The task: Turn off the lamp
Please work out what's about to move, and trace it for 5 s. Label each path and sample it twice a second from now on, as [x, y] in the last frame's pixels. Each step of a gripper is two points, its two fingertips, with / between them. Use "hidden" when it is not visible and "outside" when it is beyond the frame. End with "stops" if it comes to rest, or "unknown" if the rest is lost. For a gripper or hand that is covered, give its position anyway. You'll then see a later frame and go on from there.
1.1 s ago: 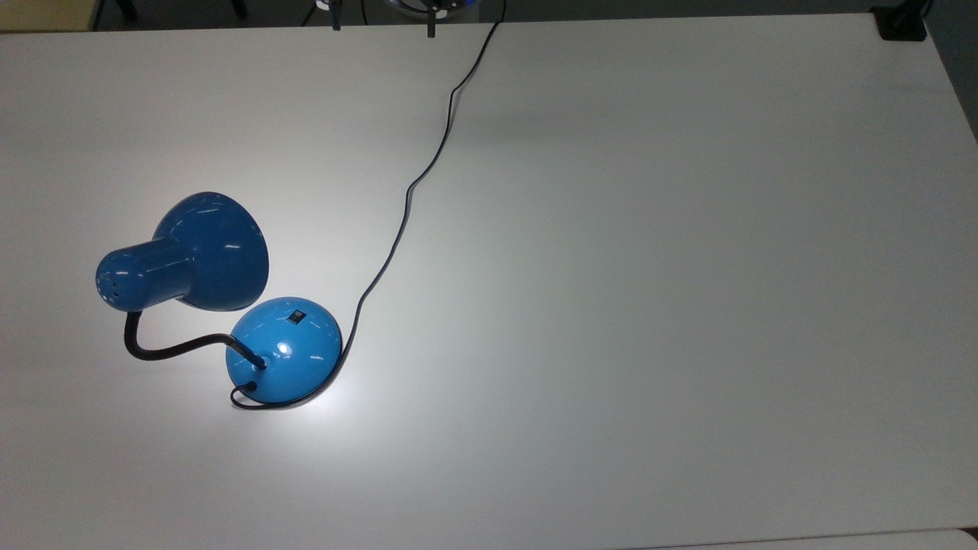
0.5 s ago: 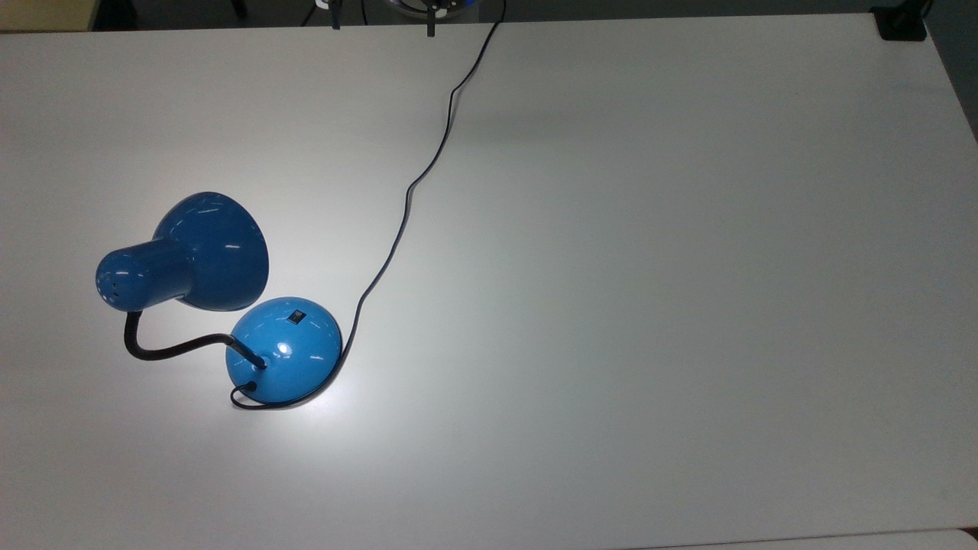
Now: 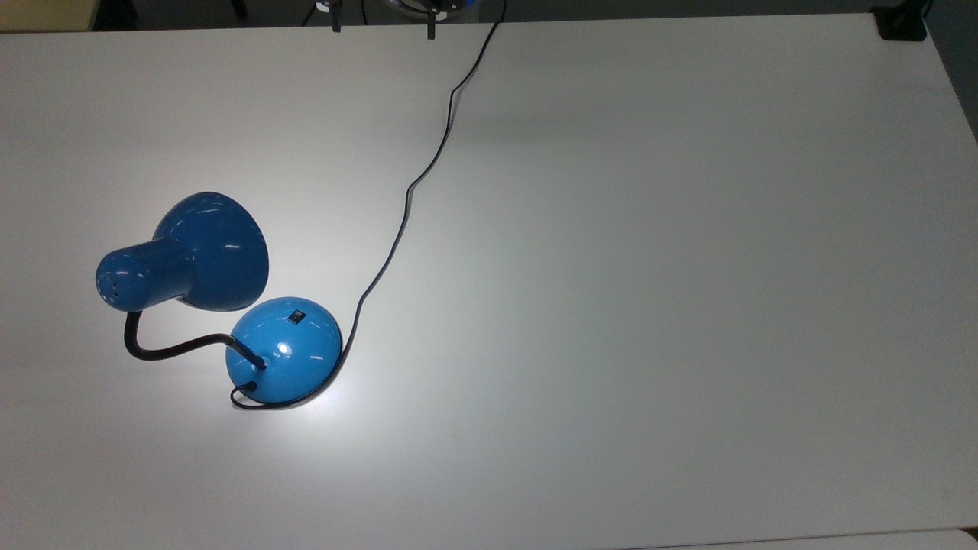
gripper: [342, 26]/[427, 32] [343, 31]/[427, 37] [376, 42]/[397, 43] [386, 44]/[387, 44] [393, 91]/[394, 91] [391, 161]/[391, 161] [378, 233]/[379, 233] [356, 279]/[356, 279] [308, 295]/[309, 295] [293, 309]/[293, 310] [296, 315]/[296, 316]

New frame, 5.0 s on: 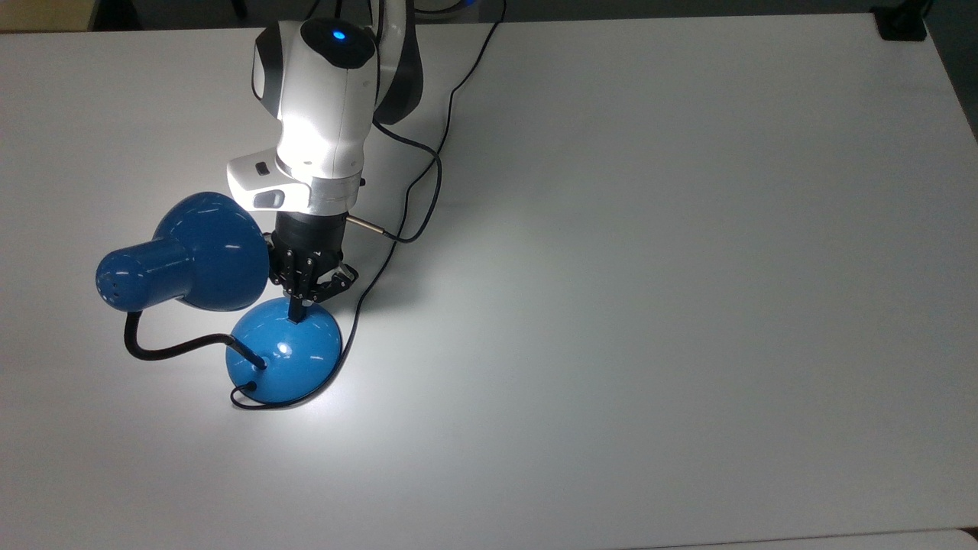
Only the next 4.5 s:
gripper: [295, 315]/[296, 316] [296, 315]/[297, 315] [300, 314]/[300, 314] [330, 308]/[331, 308] [395, 263]/[395, 263] [413, 153]/[414, 153] [408, 83]/[408, 83] [408, 57]/[409, 57] [392, 57]/[415, 57] [359, 48]/[445, 48]

